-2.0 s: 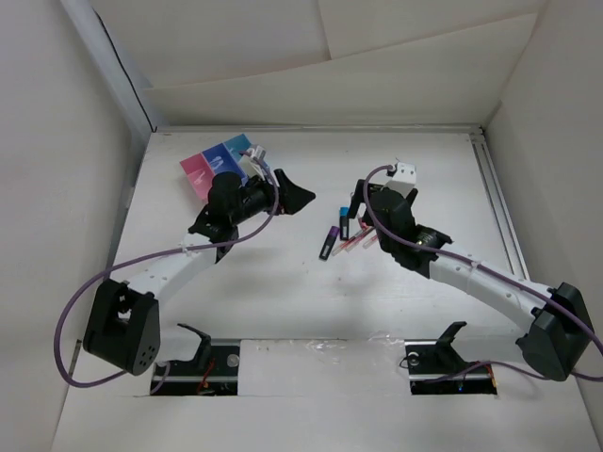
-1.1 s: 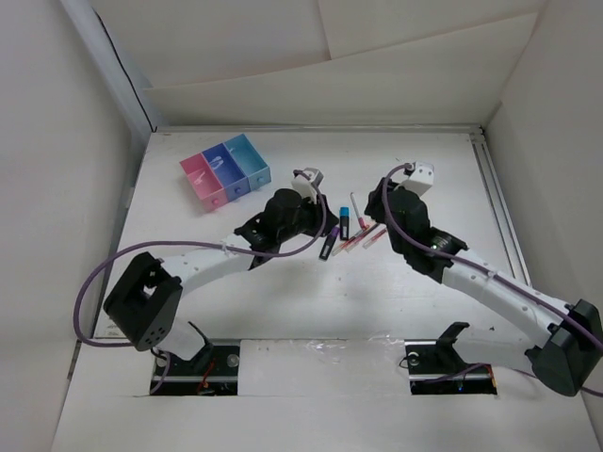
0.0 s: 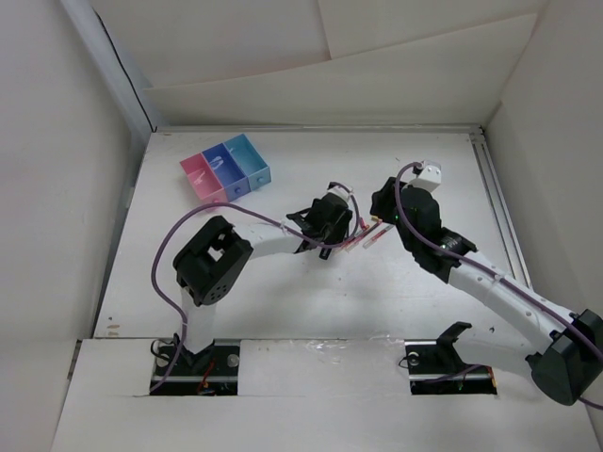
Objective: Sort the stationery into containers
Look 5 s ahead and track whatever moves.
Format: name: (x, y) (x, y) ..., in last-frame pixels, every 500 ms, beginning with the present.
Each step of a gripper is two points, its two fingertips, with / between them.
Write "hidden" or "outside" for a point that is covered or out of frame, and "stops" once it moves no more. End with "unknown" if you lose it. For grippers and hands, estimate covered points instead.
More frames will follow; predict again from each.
black highlighter with purple cap: (329, 243) (329, 243) (327, 242) (325, 234) (303, 192) hidden hidden hidden hidden (204, 182) (204, 182)
robot's left gripper: (322, 228)/(339, 234) (328, 227)/(339, 232) (331, 228)/(338, 231) (328, 219)/(335, 222) (271, 157)/(280, 154) (193, 148)/(199, 142) (186, 157)/(193, 153) (183, 158)/(193, 153) (207, 139)/(217, 134) (335, 186)/(348, 186) (337, 207)/(353, 208)
robot's right gripper: (375, 194)/(391, 197) (373, 195)/(389, 198) (371, 196)/(387, 199) (371, 196)/(387, 199) (370, 195)/(386, 198) (368, 195)/(383, 197) (366, 195)/(382, 198) (364, 196)/(384, 199) (378, 196)/(380, 196) (400, 191)/(409, 195) (393, 192)/(410, 199)

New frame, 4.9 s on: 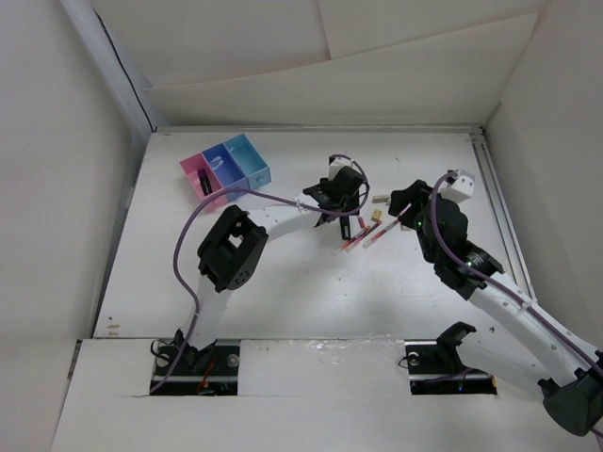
black highlighter with blue cap: (344, 223) (344, 223) (341, 222) (304, 183) (220, 162) (206, 173) (206, 178) hidden (211, 185) stops
robot's left gripper: (337, 207)/(352, 207) (339, 212)/(352, 212) (340, 211)/(345, 211) (321, 189)/(329, 189) (201, 150)/(207, 145) (190, 168)/(196, 164) (187, 171)/(198, 163) (223, 148)/(226, 146) (342, 192)/(351, 192) (346, 195)/(357, 195) (350, 198)/(359, 198)
robot's right gripper: (394, 192)/(412, 199) (383, 196)/(401, 201) (382, 196)/(400, 201) (382, 196)/(400, 201) (377, 197)/(394, 201) (374, 198)/(392, 201) (373, 199)/(390, 202) (389, 198)/(389, 198) (403, 197)/(404, 198) (398, 196)/(405, 199) (395, 197)/(403, 200)

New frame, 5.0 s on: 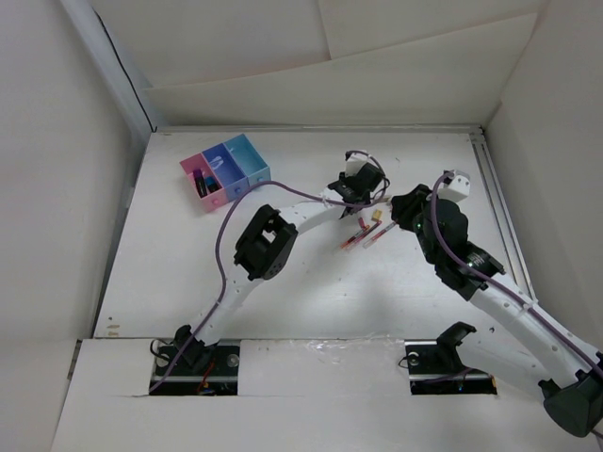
white pen with pink cap: (357, 210) (354, 209) (349, 208) (301, 173) (220, 142) (220, 163) (231, 169) stops
robot's left gripper: (350, 198)/(360, 198) (348, 197)/(353, 197) (344, 196)/(348, 196) (305, 167)/(309, 166) (209, 129)/(212, 127) (210, 154)/(213, 152) (209, 157)/(216, 153) (319, 158)/(323, 158) (366, 217)/(370, 218) (369, 228)/(377, 231) (361, 228)/(368, 231)
robot's right gripper: (395, 197)/(403, 199) (395, 196)/(403, 199) (395, 196)/(403, 199) (394, 195)/(403, 198) (392, 196)/(401, 198) (392, 196)/(401, 199) (392, 196)/(401, 199) (402, 196)/(402, 196) (417, 196)/(417, 196) (413, 198)/(413, 198) (404, 199)/(407, 200)

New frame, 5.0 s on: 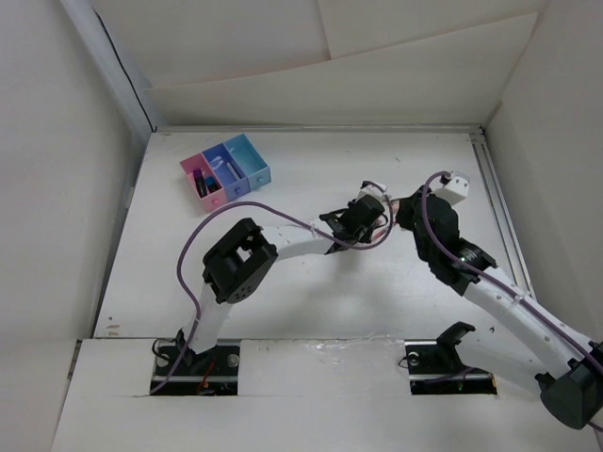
orange-red pen with clear cap: hidden hidden (354, 242) (303, 192) (230, 162) (220, 165) (221, 170) stops
robot's left gripper: (360, 227)/(367, 230) (359, 228)/(365, 230) (356, 228)/(360, 230) (311, 187)/(314, 187) (210, 143)/(212, 141) (213, 154)/(217, 151) (220, 151)/(227, 146) (349, 210)/(355, 210) (380, 240)/(392, 244) (374, 239)/(384, 242) (373, 227)/(382, 229)
robot's right gripper: (403, 199)/(406, 201) (398, 199)/(403, 201) (398, 199)/(403, 200) (398, 198)/(403, 200) (395, 199)/(401, 201) (393, 199)/(400, 201) (392, 200)/(398, 201) (397, 201)/(397, 201) (405, 199)/(414, 202) (421, 190)/(431, 196) (429, 193)/(430, 193)

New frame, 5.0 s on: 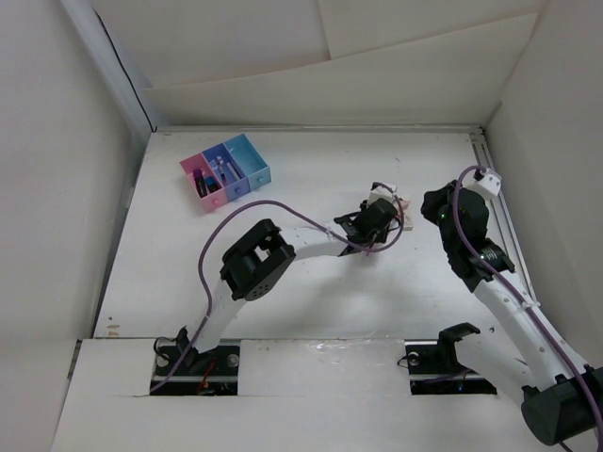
dark pink pen with clear cap: (371, 246) (371, 246) (359, 240) (274, 171) (232, 166) (216, 171) (219, 173) stops
robot's left gripper: (374, 227)/(383, 229) (376, 229)/(382, 231) (364, 231)/(366, 232) (272, 149)/(274, 148) (227, 140)/(230, 139) (214, 143)/(216, 142) (212, 152)/(216, 148) (225, 140)/(230, 136) (359, 202)/(368, 203) (385, 223)/(397, 228) (389, 221)/(401, 226)
robot's right gripper: (428, 193)/(430, 193) (423, 192)/(427, 195) (422, 192)/(427, 194) (417, 193)/(422, 195) (407, 196)/(412, 199) (405, 197)/(411, 199) (404, 197)/(410, 199) (408, 198)/(408, 198) (417, 193)/(425, 198) (417, 192)/(430, 199) (419, 191)/(430, 197)

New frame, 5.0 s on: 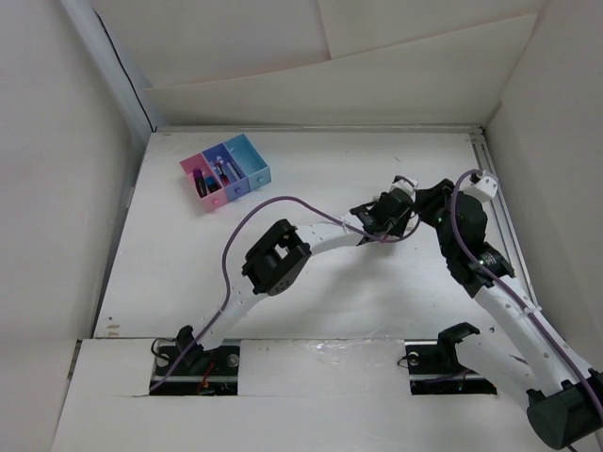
red and white pen with clear cap: (387, 234) (376, 237) (325, 199) (249, 158) (221, 163) (223, 166) (225, 168) stops
robot's left gripper: (389, 221)/(401, 226) (390, 223)/(392, 224) (364, 200)/(367, 200) (227, 137)/(230, 135) (216, 151)/(218, 149) (217, 155)/(219, 153) (213, 156)/(219, 151) (288, 138)/(291, 137) (358, 204)/(373, 206) (366, 211)/(383, 215) (372, 211)/(377, 213)
robot's right gripper: (419, 191)/(430, 197) (418, 191)/(428, 197) (417, 191)/(427, 197) (408, 194)/(418, 199) (406, 195)/(417, 199) (404, 196)/(414, 200) (404, 196)/(414, 200) (416, 196)/(416, 196) (416, 193)/(429, 200) stops

